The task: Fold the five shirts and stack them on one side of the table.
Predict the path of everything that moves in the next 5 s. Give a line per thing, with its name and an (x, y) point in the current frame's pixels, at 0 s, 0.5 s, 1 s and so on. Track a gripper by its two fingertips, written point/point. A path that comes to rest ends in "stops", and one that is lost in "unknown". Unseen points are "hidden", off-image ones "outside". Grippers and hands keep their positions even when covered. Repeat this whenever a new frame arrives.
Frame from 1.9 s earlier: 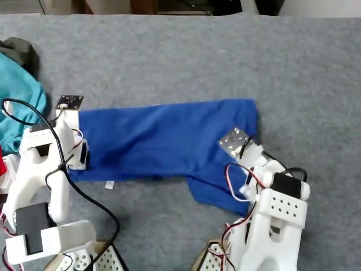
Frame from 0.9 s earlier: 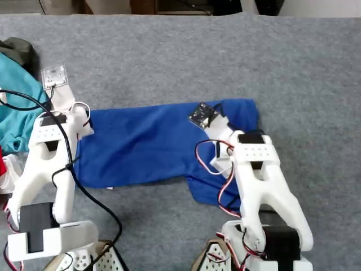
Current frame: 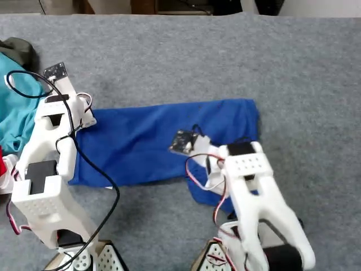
blue shirt: (173, 149) (173, 149) (173, 149) (173, 149) (173, 150) (173, 150) (173, 150) (173, 146) (174, 140) stops
left gripper: (85, 125)/(80, 128) (85, 125)/(80, 128) (85, 125)/(80, 128) (85, 125)/(80, 128) (85, 125)/(80, 128) (85, 125)/(80, 128) (84, 123)/(79, 125) (88, 118)/(82, 120) (89, 113)/(83, 115) (76, 103)/(71, 105) (67, 102)/(61, 105)
right gripper: (222, 189)/(226, 183) (221, 185)/(225, 179) (223, 178)/(227, 172) (223, 183)/(226, 177) (219, 200)/(222, 194) (218, 202)/(221, 190) (233, 141)/(237, 133) (238, 114)/(242, 109) (242, 102)/(246, 98) (244, 101)/(249, 96) (242, 140)/(248, 133)

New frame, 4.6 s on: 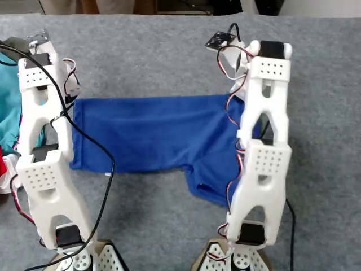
blue shirt: (172, 139) (172, 139) (172, 139) (172, 139) (172, 140) (171, 140) (171, 140) (171, 141) (171, 141) (166, 138) (162, 135)
left gripper: (73, 101)/(68, 103) (65, 103)/(60, 105) (65, 107)/(59, 110) (64, 111)/(58, 114) stops
right gripper: (244, 102)/(250, 96) (242, 150)/(247, 142) (227, 169)/(232, 160) (212, 189)/(216, 177) (207, 194)/(210, 187) (214, 207)/(217, 194) (216, 209)/(218, 198) (215, 207)/(217, 200) (216, 197)/(218, 192) (217, 169)/(218, 164) (216, 147)/(218, 142)

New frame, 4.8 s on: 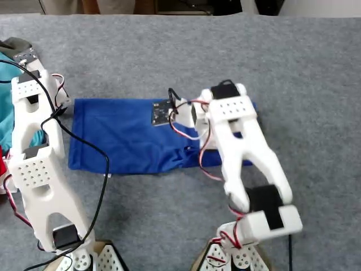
blue shirt: (162, 135) (162, 135) (162, 135) (161, 134) (161, 134) (161, 134) (161, 134) (160, 134) (157, 133) (157, 132) (168, 131)
left gripper: (64, 112)/(58, 115) (64, 112)/(58, 115) (64, 112)/(58, 115) (64, 112)/(58, 115) (78, 114)/(69, 118) (81, 123)/(66, 126) (84, 131)/(67, 134) (83, 134)/(70, 135) (79, 132)/(71, 133) (89, 125)/(85, 126) (131, 117)/(126, 117)
right gripper: (215, 148)/(217, 143) (217, 145)/(220, 139) (218, 141)/(223, 134) (220, 138)/(226, 129) (225, 136)/(230, 131) (244, 127)/(249, 123) (252, 123)/(257, 120) (258, 123)/(264, 121) (268, 123)/(274, 121) (285, 123)/(292, 122) (317, 125)/(323, 128)

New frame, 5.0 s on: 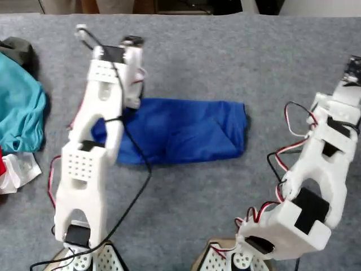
blue shirt: (168, 131) (180, 131) (190, 130) (196, 130) (199, 130) stops
left gripper: (131, 117)/(126, 117) (169, 124)/(164, 123) (199, 128)/(195, 126) (219, 128)/(214, 126) (235, 132)/(230, 130) (236, 138)/(231, 136) (244, 136)/(232, 135) (215, 114)/(202, 113) (145, 85)/(139, 86) (100, 96)/(94, 99) (102, 99)/(97, 102)
right gripper: (317, 125)/(323, 128) (319, 128)/(325, 130) (321, 129)/(327, 132) (321, 129)/(327, 132) (321, 129)/(327, 132) (321, 129)/(327, 132) (321, 129)/(327, 132) (317, 128)/(323, 131) (283, 123)/(289, 122) (213, 113)/(219, 108) (218, 118)/(224, 112)

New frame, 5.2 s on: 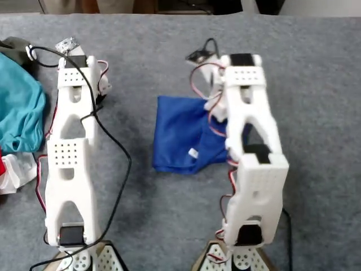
left gripper: (103, 100)/(98, 103) (104, 100)/(98, 102) (104, 99)/(99, 102) (104, 99)/(99, 102) (104, 99)/(99, 102) (104, 99)/(99, 102) (104, 99)/(99, 102) (114, 94)/(108, 97) (146, 92)/(140, 93) (170, 98)/(165, 99) (167, 93)/(161, 94)
right gripper: (219, 120)/(226, 114) (238, 109)/(244, 104) (243, 102)/(248, 97) (201, 112)/(206, 107) (204, 124)/(209, 119) (218, 140)/(223, 136) (240, 160)/(245, 156) (247, 146)/(252, 142) (242, 114)/(247, 110) (243, 114)/(249, 110) (249, 107)/(254, 102)

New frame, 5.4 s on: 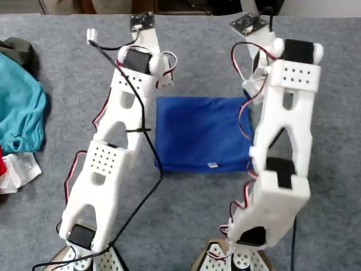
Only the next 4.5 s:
left gripper: (164, 89)/(159, 90) (168, 132)/(162, 132) (162, 156)/(157, 155) (157, 119)/(151, 119) (173, 110)/(168, 111) (169, 110)/(163, 111) (152, 86)/(146, 87) (134, 83)/(128, 84) (122, 101)/(116, 102) (120, 104)/(113, 106)
right gripper: (253, 101)/(258, 96) (245, 146)/(250, 142) (244, 163)/(250, 159) (250, 139)/(256, 135) (247, 126)/(252, 123) (249, 125)/(254, 121) (256, 130)/(262, 126) (256, 149)/(262, 148) (239, 163)/(245, 166) (224, 154)/(228, 159)

